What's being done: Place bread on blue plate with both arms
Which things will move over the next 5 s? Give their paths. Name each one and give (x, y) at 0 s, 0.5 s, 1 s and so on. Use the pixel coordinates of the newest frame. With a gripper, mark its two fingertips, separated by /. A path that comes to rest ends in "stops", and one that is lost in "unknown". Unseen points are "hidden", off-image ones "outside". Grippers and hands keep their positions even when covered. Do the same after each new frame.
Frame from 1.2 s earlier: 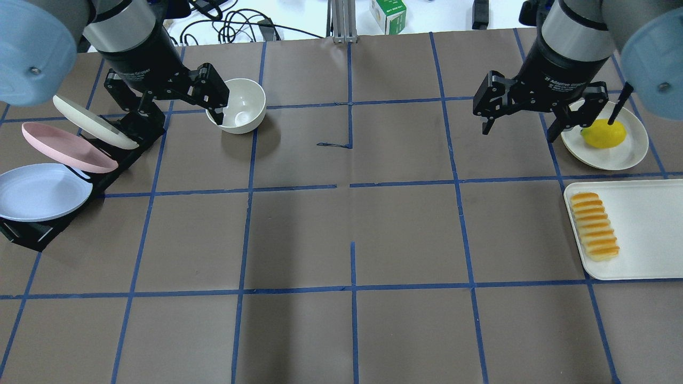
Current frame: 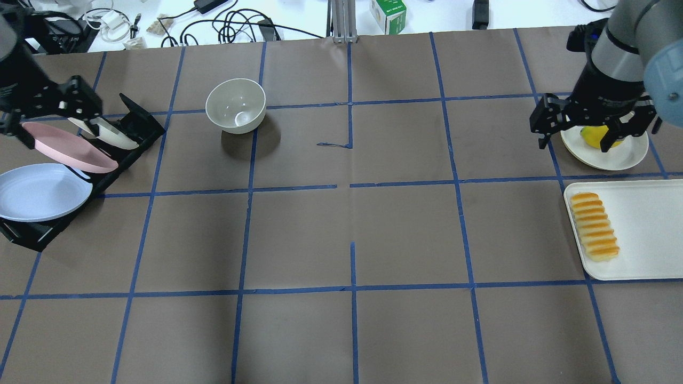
ridged yellow bread: (594, 226) (594, 226) (594, 226) (594, 226) (602, 219) (610, 211) (614, 200) (595, 171) (556, 165) (517, 160) (473, 171)
blue plate: (42, 192) (42, 192) (42, 192) (42, 192) (42, 192) (42, 192) (41, 195) (37, 210) (76, 204) (121, 195) (214, 171)
robot's left gripper: (37, 145)/(96, 133) outside/(4, 167) outside outside/(10, 191) outside/(2, 199) outside outside outside outside (76, 206)/(76, 206) (170, 171)/(170, 171)
robot's right gripper: (542, 145)/(599, 148) (580, 172)/(630, 174) (578, 196)/(623, 198) (567, 211)/(609, 215) (576, 220)/(600, 221) (593, 214)/(599, 214) (607, 186)/(613, 186) (588, 158)/(593, 158) (556, 145)/(562, 146) (511, 145)/(516, 145) (467, 154)/(472, 155)

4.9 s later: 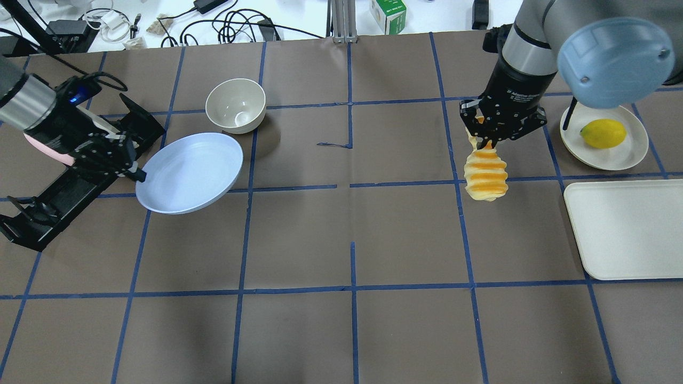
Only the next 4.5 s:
ridged yellow bread: (485, 166) (441, 183) (404, 185) (384, 190) (368, 196) (359, 197) (366, 196) stops
blue plate: (189, 173) (280, 167) (327, 178) (341, 184) (348, 187) stops
robot's left gripper: (143, 181)/(143, 181) (239, 165)/(239, 165) (289, 176)/(289, 176) (306, 188)/(306, 188) (301, 174)/(312, 172) (254, 142)/(284, 133) (219, 142)/(255, 131) (190, 138)/(234, 129) (186, 136)/(234, 130) (180, 143)/(230, 138)
robot's right gripper: (480, 150)/(486, 151) (435, 164)/(440, 165) (404, 166)/(409, 166) (369, 172)/(374, 172) (362, 180)/(366, 181) (353, 181)/(362, 182) (335, 177)/(372, 182) (353, 164)/(394, 169) (424, 140)/(473, 149) (474, 140)/(532, 147)

